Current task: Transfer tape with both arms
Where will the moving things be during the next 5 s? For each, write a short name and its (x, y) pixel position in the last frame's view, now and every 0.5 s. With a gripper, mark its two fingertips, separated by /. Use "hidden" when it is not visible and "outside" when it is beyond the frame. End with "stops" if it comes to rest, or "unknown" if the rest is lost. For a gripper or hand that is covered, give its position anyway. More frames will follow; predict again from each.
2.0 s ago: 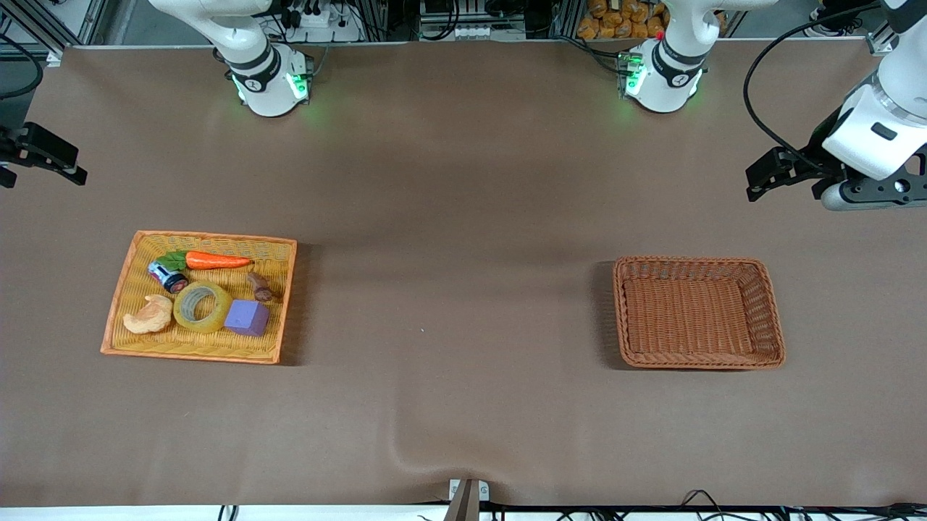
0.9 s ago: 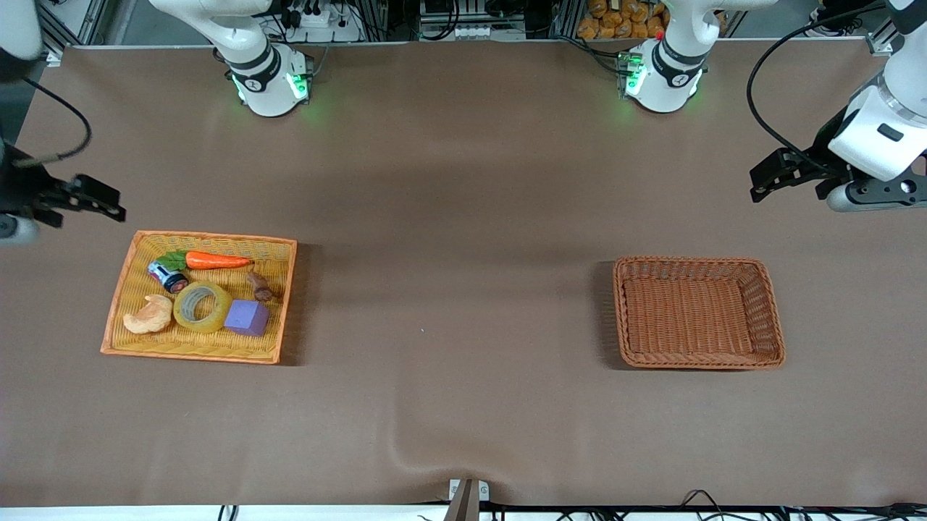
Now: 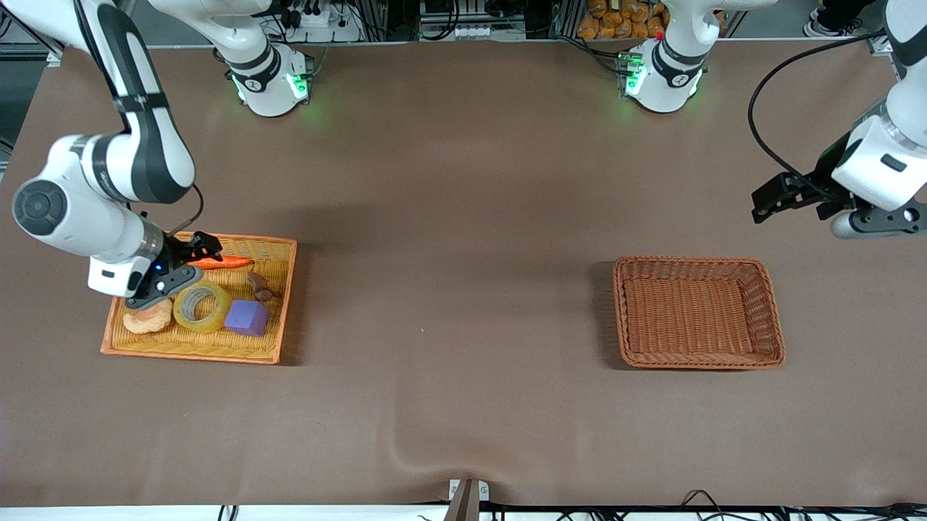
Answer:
yellow tape roll: (201, 307) (201, 307) (201, 307) (189, 303) (258, 290) (394, 280) (459, 279) stops
robot's left gripper: (758, 218)/(817, 214) (763, 225)/(822, 220) (768, 215)/(826, 209) (766, 211)/(824, 205) (770, 211)/(828, 205) (768, 210)/(827, 204) (768, 210)/(827, 204) (744, 214)/(799, 208) (667, 261)/(714, 251) (585, 272)/(628, 254) (505, 273)/(547, 266)
robot's right gripper: (177, 279)/(216, 258) (194, 300)/(227, 276) (210, 296)/(228, 284) (201, 287)/(209, 281) (247, 281)/(256, 275) (436, 262)/(446, 259) (483, 279)/(492, 278) (465, 274)/(495, 272) (373, 272)/(420, 278) (228, 272)/(276, 275) (124, 236)/(178, 234)

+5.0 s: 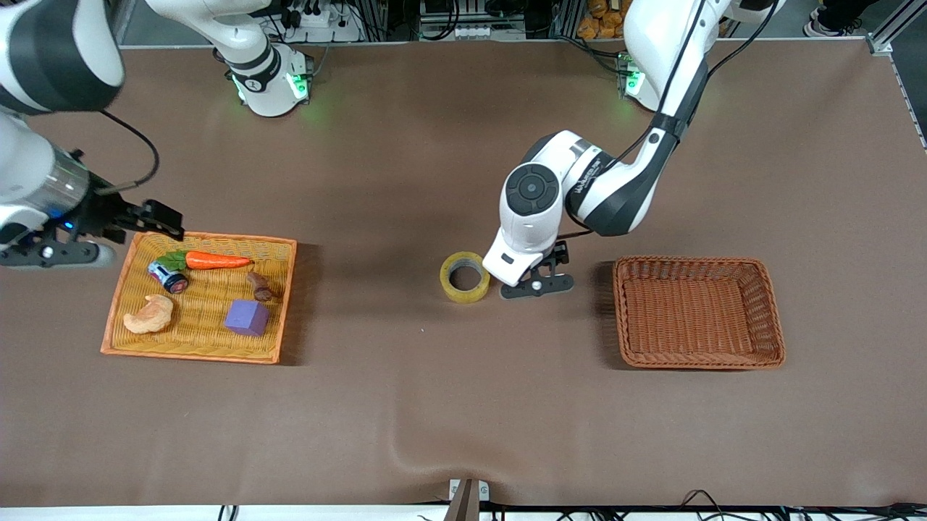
yellow tape roll: (465, 276) (465, 276) (465, 276) (465, 276) (465, 276) (469, 281) (494, 287) (548, 293) (611, 300) (654, 307) (673, 313)
robot's left gripper: (506, 272)/(549, 266) (480, 267)/(520, 263) (473, 262)/(512, 260) (470, 275)/(508, 274) (470, 281)/(504, 281) (485, 284)/(494, 284) (502, 287)/(511, 286) (567, 273)/(578, 272) (635, 300)/(646, 303) (690, 330)/(699, 336) (706, 330)/(725, 346)
robot's right gripper: (127, 239)/(181, 236) (81, 212)/(137, 213) (28, 189)/(88, 184) (41, 186)/(101, 182) (45, 180)/(105, 177) (47, 179)/(107, 175) (49, 177)/(108, 173) (41, 177)/(102, 173) (29, 183)/(89, 182) stops

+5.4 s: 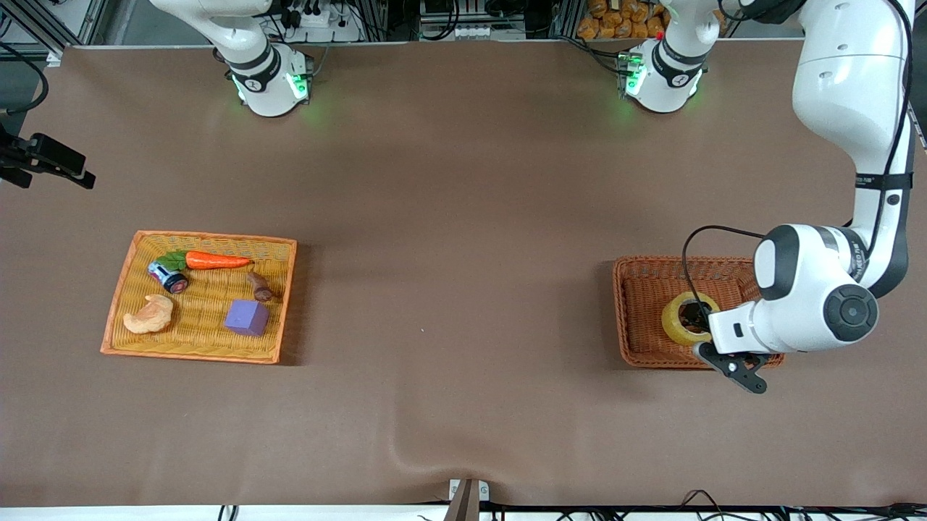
robot's left gripper: (687, 323)/(724, 348) (667, 292)/(711, 311) (706, 246)/(754, 261) (725, 194)/(784, 204) (742, 186)/(803, 196) (819, 164)/(886, 174) (804, 162)/(870, 174) (789, 167)/(854, 169) (782, 169)/(845, 168) (775, 169)/(839, 169) (775, 169)/(838, 169)

